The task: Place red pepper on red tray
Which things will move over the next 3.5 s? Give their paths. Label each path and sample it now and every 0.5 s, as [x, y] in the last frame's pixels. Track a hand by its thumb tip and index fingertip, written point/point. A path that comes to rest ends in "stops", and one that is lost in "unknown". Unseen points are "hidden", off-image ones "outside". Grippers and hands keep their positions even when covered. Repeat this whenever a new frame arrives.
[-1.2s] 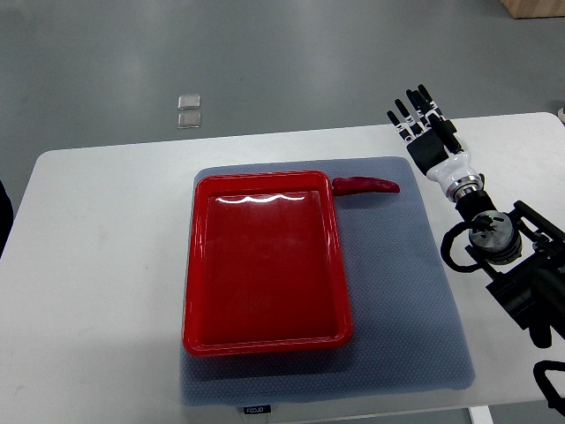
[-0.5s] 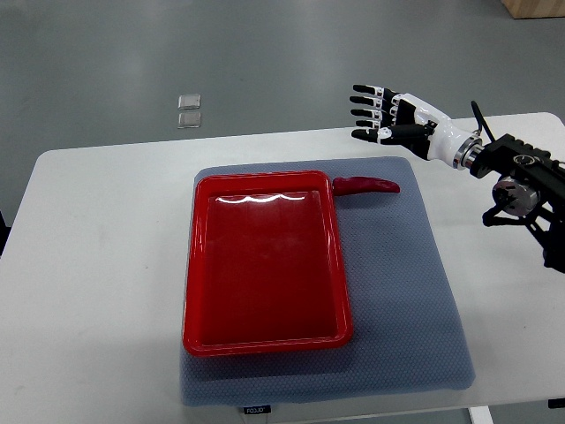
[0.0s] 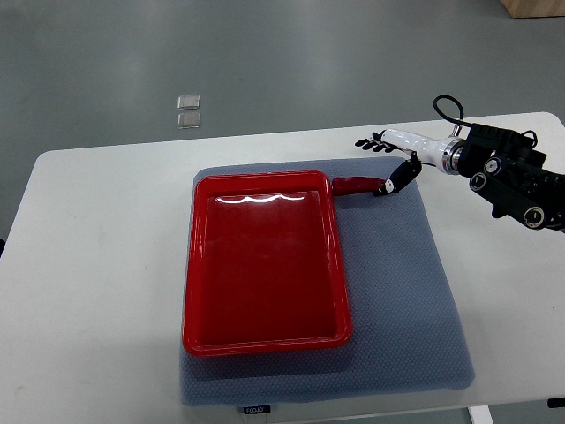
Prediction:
red pepper: [365, 185] [365, 189] [366, 191] [381, 153] [320, 139] [255, 219] [258, 231] [260, 241]
white and black robot hand: [375, 193]/[362, 148] [367, 198]/[354, 166] [359, 202]/[346, 184] [380, 164]/[365, 144] [321, 149]/[300, 131] [257, 230]/[237, 213] [262, 213]/[245, 176] [267, 201]/[252, 147]

